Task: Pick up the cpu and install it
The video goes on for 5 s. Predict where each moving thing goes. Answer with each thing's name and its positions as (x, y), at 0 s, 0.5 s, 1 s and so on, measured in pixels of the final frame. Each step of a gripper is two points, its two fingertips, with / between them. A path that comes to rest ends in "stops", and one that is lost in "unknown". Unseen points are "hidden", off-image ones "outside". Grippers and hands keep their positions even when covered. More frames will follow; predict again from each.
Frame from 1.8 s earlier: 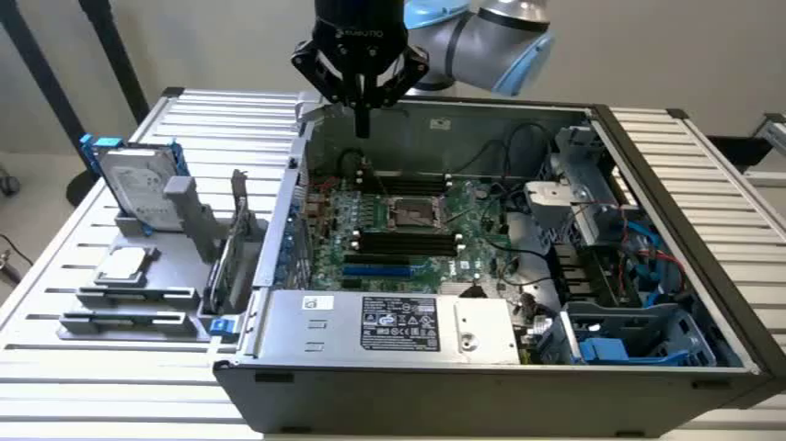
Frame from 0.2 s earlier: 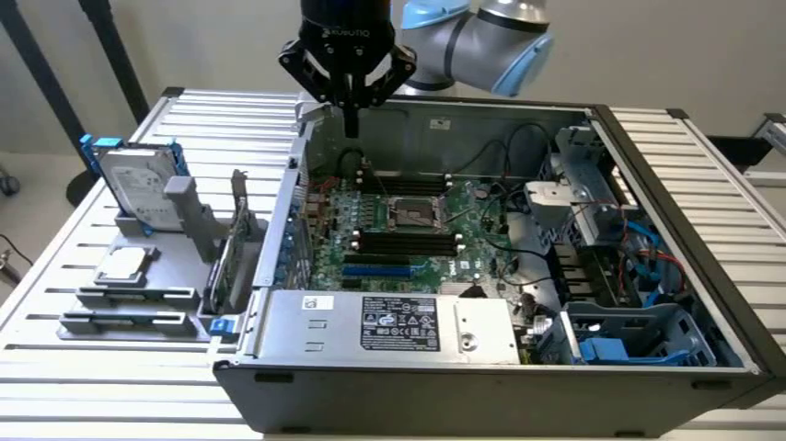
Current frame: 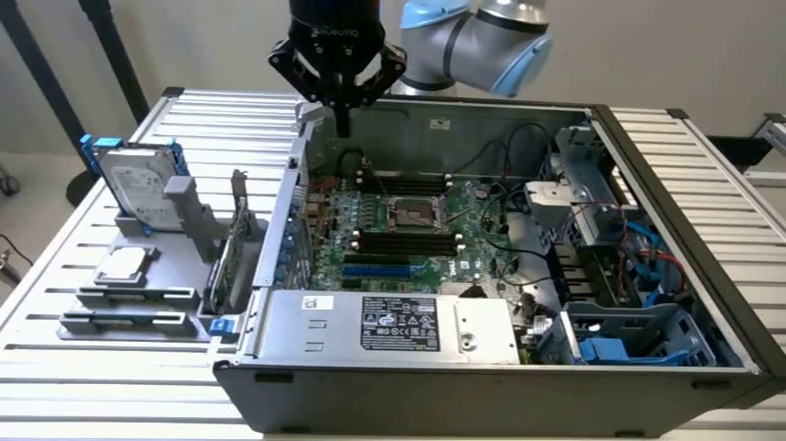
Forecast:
gripper: (346, 139)/(345, 139) (325, 139)/(325, 139) (304, 138)/(304, 138) (284, 138)/(283, 138) (263, 138)/(262, 138) (242, 139)/(241, 139) (221, 139)/(221, 139) (201, 140)/(200, 140) (180, 141)/(179, 141) (160, 142)/(159, 142) (140, 145)/(140, 145)

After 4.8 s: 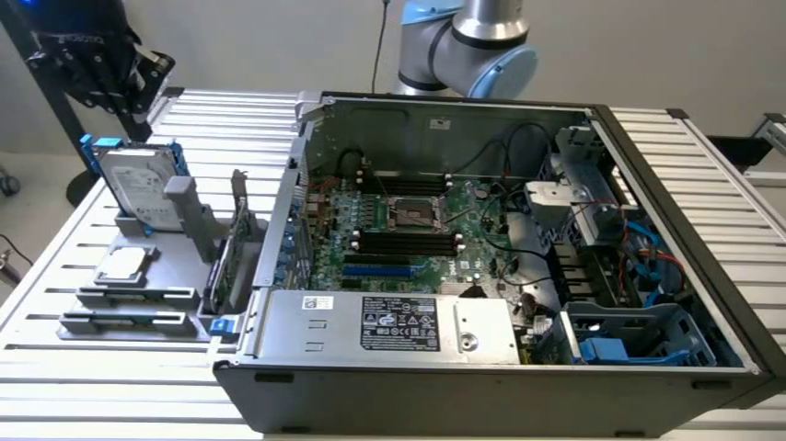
gripper: (148, 144)/(147, 144) (129, 148)/(128, 148) (110, 151)/(109, 151) (91, 154)/(91, 154) (90, 154)/(89, 154) (90, 154)/(89, 154) (90, 154)/(89, 154) (98, 155)/(81, 154) (106, 156)/(73, 154) (111, 164)/(73, 161) (113, 173)/(75, 170)

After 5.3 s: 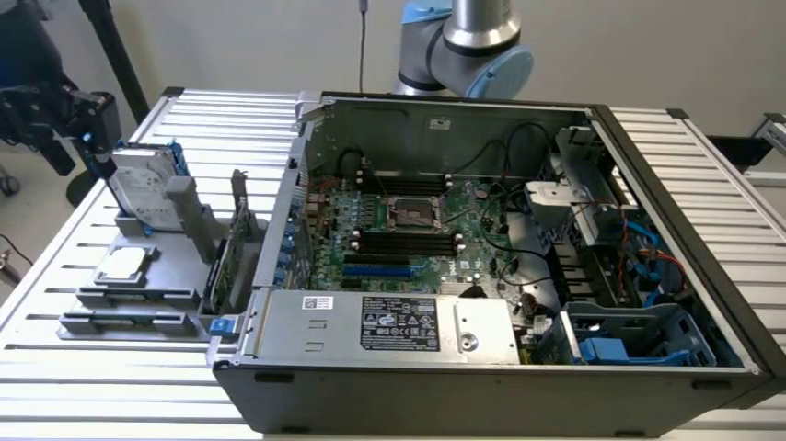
gripper: (113, 179)/(75, 177) (111, 191)/(73, 188) (112, 198)/(74, 196) (114, 203)/(75, 202) (110, 208)/(71, 207) (109, 213)/(71, 213) (112, 217)/(74, 218) (119, 222)/(81, 223) (126, 227)/(88, 228) (132, 231)/(89, 232) (135, 236)/(93, 237)

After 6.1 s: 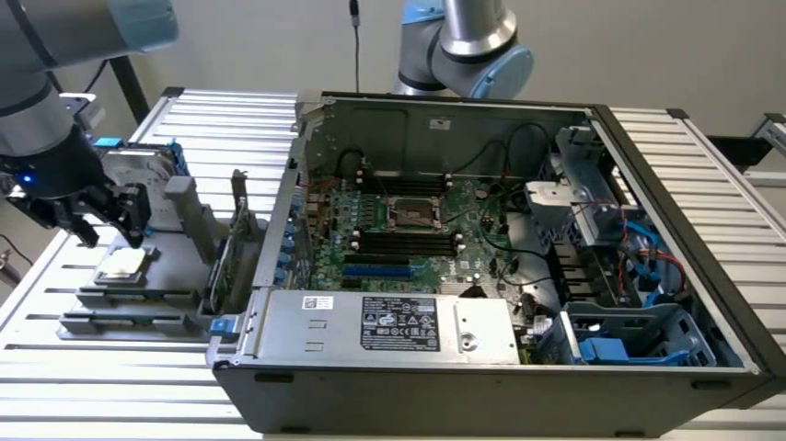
gripper: (140, 248)/(99, 248) (142, 254)/(102, 253) (144, 258)/(104, 257) (144, 259)/(104, 258) (145, 261)/(106, 260) (147, 263)/(107, 262) stops

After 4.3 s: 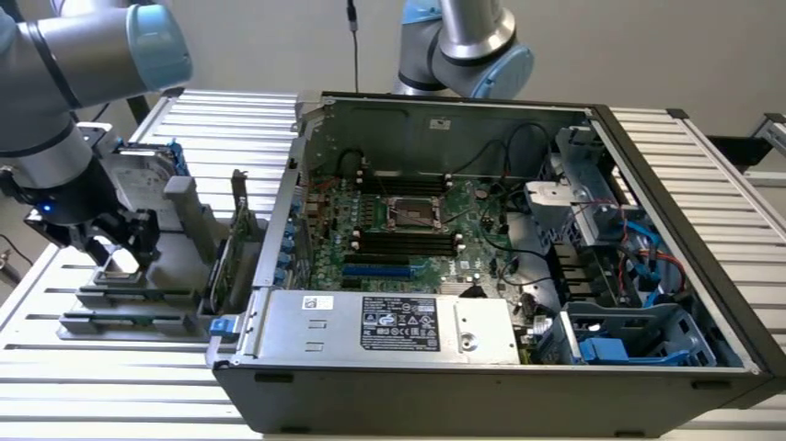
square silver cpu: (125, 263) (125, 263) (125, 263) (125, 263) (125, 263) (125, 263) (125, 263) (124, 262) (122, 260) (118, 256) (109, 243)
gripper: (148, 267)/(109, 266) (148, 268)/(109, 267) (148, 269)/(109, 267) (148, 269)/(109, 268) (148, 270)/(109, 268) (148, 270)/(110, 268) (146, 270)/(112, 269) (146, 270)/(112, 269) (144, 268)/(111, 267) (140, 261)/(105, 260) (133, 251)/(97, 249)

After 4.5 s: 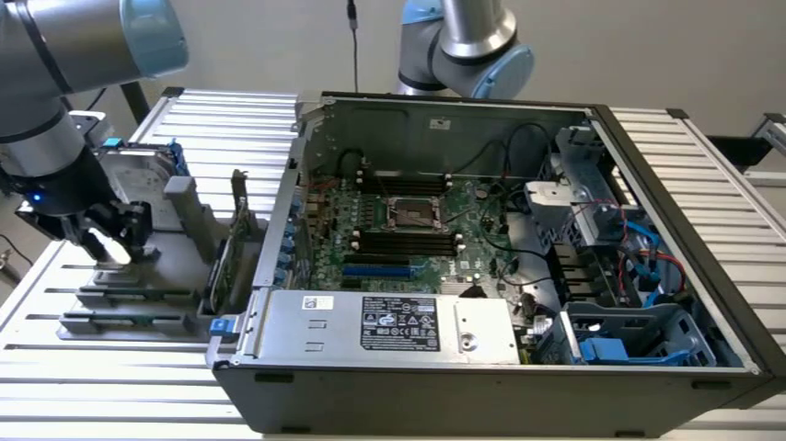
square silver cpu: (118, 256) (109, 243) (102, 230) (96, 218) (92, 206) (92, 193) (96, 177) (105, 161) (118, 148) (134, 138) (154, 136)
gripper: (140, 261)/(105, 260) (133, 251)/(97, 249) (126, 240)/(89, 238) (121, 228)/(83, 226) (117, 215)/(78, 213) (118, 202)/(76, 200) (121, 188)/(78, 185) (130, 173)/(86, 170) (143, 157)/(98, 154) (161, 149)/(115, 146) (183, 147)/(136, 143)

